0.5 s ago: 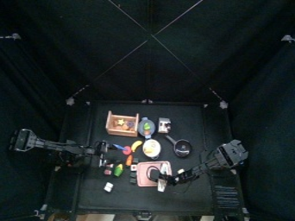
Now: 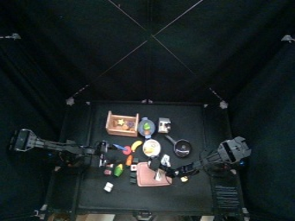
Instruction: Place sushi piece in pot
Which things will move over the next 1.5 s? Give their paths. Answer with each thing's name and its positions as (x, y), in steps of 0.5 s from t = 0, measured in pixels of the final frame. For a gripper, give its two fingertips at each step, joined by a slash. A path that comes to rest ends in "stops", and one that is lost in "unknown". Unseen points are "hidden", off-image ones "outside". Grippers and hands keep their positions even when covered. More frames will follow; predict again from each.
sushi piece: (152, 165) (149, 153) (148, 148) (148, 148)
right gripper: (150, 167)/(153, 162) (148, 155)/(151, 150) (147, 149)/(150, 145) (147, 149)/(150, 145)

